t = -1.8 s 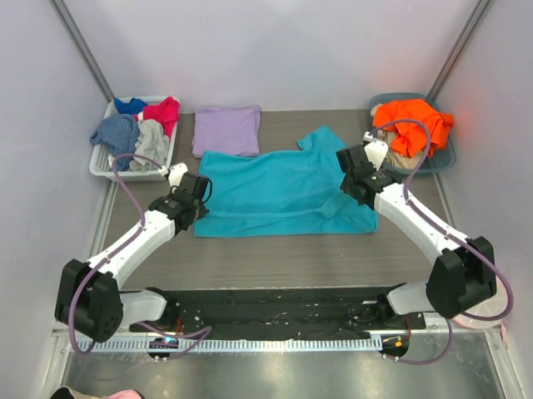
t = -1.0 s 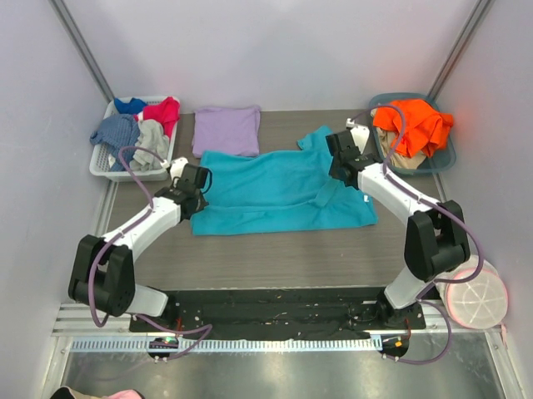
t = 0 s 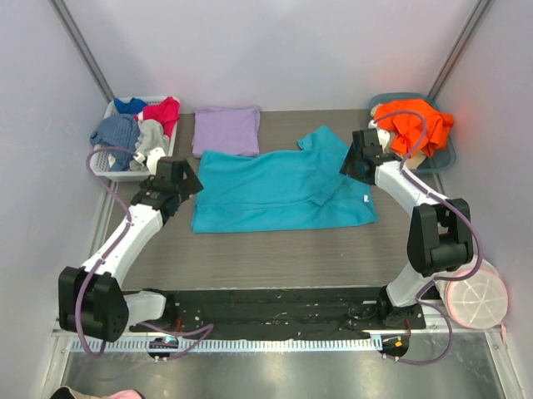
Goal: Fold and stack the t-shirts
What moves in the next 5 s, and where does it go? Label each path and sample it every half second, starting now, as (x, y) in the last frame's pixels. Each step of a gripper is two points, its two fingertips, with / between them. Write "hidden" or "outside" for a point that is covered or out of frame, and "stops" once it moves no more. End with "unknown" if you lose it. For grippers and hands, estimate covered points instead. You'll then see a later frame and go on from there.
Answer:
robot's left gripper: (169, 199)/(195, 184) (171, 220)/(196, 206) (171, 224)/(197, 210) (172, 226)/(197, 212) (172, 229)/(197, 214) (172, 230)/(198, 215) (172, 229)/(197, 215) (173, 229)/(198, 215) (183, 226)/(209, 214) (216, 212)/(244, 209) (220, 223)/(247, 221)
robot's right gripper: (346, 172)/(361, 178) (325, 193)/(338, 199) (319, 191)/(333, 199) (317, 193)/(331, 201) (314, 191)/(328, 199) (309, 187)/(324, 194) (304, 173)/(319, 180) (327, 189)/(345, 196) (307, 208)/(326, 211) (316, 204)/(335, 205) (318, 214)/(337, 215)

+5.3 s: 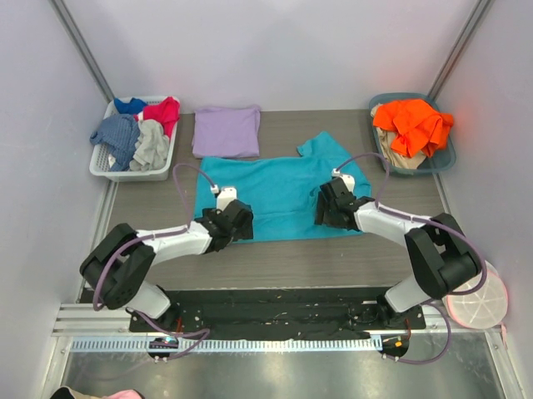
teal t-shirt: (284, 195) (289, 226) (291, 235) (291, 237) (291, 237) (293, 235) (291, 230) (288, 225) stops
robot's left gripper: (219, 233)/(246, 230) (230, 270)/(259, 272) (214, 291)/(245, 290) (211, 274)/(242, 272) (203, 262)/(233, 256) (208, 245)/(236, 240) (205, 230)/(231, 223) (211, 218)/(238, 214) (203, 232)/(231, 225) (219, 251)/(248, 248) (219, 264)/(248, 260)
robot's right gripper: (319, 221)/(338, 223) (319, 251)/(339, 253) (333, 262)/(355, 266) (330, 241)/(354, 247) (324, 236)/(348, 240) (322, 236)/(345, 240) (321, 238)/(345, 241) (321, 239)/(344, 242) (320, 249)/(343, 251) stops

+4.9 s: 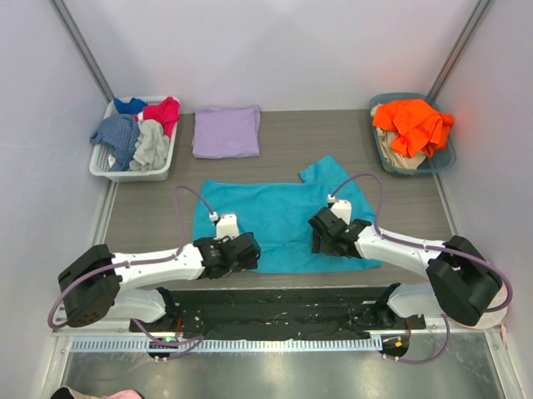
robot's left gripper: (222, 262)/(251, 259) (204, 268)/(233, 262) (195, 271)/(223, 262) (198, 257)/(228, 249) (202, 231)/(233, 225) (193, 247)/(223, 240) (192, 249)/(222, 241) (190, 251)/(220, 243) (185, 226)/(214, 216) (201, 193)/(225, 189) (192, 185)/(210, 181)
robot's right gripper: (318, 247)/(341, 249) (318, 246)/(340, 248) (317, 245)/(340, 248) (322, 246)/(345, 248) (334, 167)/(358, 174) (324, 152)/(346, 153) (324, 155)/(341, 156) (324, 158)/(337, 159) (327, 159)/(327, 159) stops

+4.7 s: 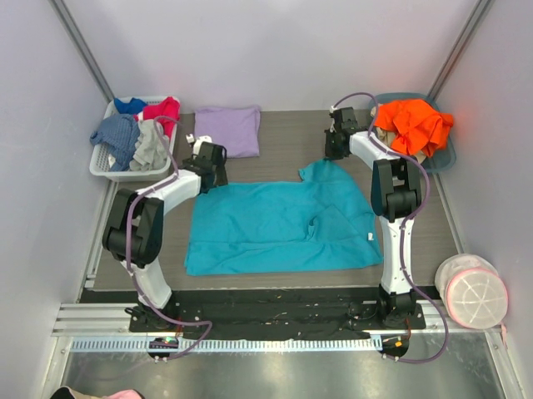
teal t-shirt: (285, 223) (285, 223) (285, 221) (283, 222) (282, 226) (280, 234) (279, 237) (279, 240) stops
robot's left gripper: (198, 184)/(218, 180) (197, 187)/(213, 183) (209, 181)/(209, 181) (207, 180)/(207, 180) (200, 185)/(200, 185) (196, 198)/(196, 198) (193, 199)/(193, 199) (193, 211)/(193, 211) (191, 234)/(194, 232) (184, 240)/(191, 234) (185, 237)/(193, 231)
robot's right gripper: (326, 159)/(326, 159) (326, 159)/(326, 159) (325, 159)/(326, 159) (333, 163)/(333, 163) (352, 178)/(352, 178) (357, 205)/(357, 205) (362, 212)/(362, 212) (364, 222)/(364, 222) (365, 224)/(365, 224) (361, 230)/(368, 234) (353, 221)/(370, 230)

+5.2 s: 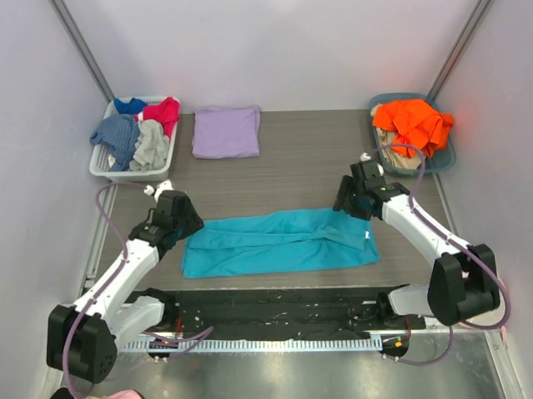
teal t-shirt: (281, 242) (281, 242) (281, 242) (283, 243) (286, 245) (278, 226) (274, 199) (274, 195) (274, 195) (276, 196) (278, 197)
robot's left gripper: (189, 227)/(201, 221) (201, 217)/(215, 212) (273, 179)/(289, 182) (309, 213)/(320, 218) (318, 224)/(320, 225) (305, 195)/(306, 195) (282, 156)/(300, 145) (244, 134)/(270, 126) (203, 187)/(231, 181) (191, 200)/(220, 194) (188, 212)/(216, 206)
robot's right gripper: (334, 208)/(351, 214) (303, 210)/(321, 210) (331, 200)/(351, 205) (339, 208)/(358, 214) (342, 211)/(362, 217) (343, 214)/(363, 221) (346, 218)/(366, 225) (329, 242)/(346, 250) (294, 246)/(310, 252) (260, 235)/(276, 242) (267, 236)/(267, 236)

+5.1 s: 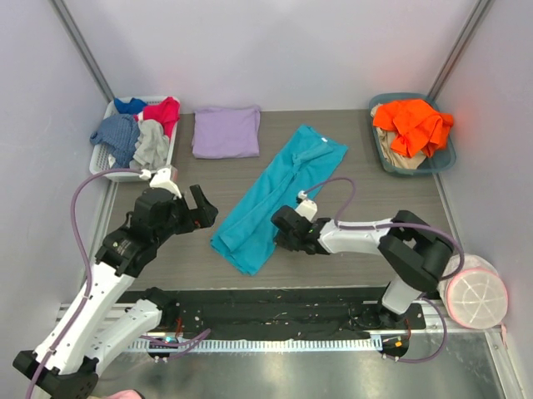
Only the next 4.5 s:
teal t-shirt: (279, 198) (289, 203) (299, 208) (301, 210) stops
robot's left gripper: (188, 215)/(216, 209) (205, 245)/(232, 240) (228, 246)/(252, 247) (253, 242)/(274, 245) (257, 243)/(278, 246) (268, 248)/(289, 251) (268, 251)/(289, 255) (275, 256)/(296, 260) (293, 253)/(313, 259) (315, 265)/(335, 271)
robot's right gripper: (277, 239)/(277, 239) (316, 241)/(316, 241) (318, 245)/(318, 245) (315, 248)/(322, 251) (313, 226)/(330, 232) (327, 222)/(345, 230) (330, 224)/(349, 232) (333, 224)/(351, 232) (336, 225)/(354, 233) (348, 224)/(365, 234)

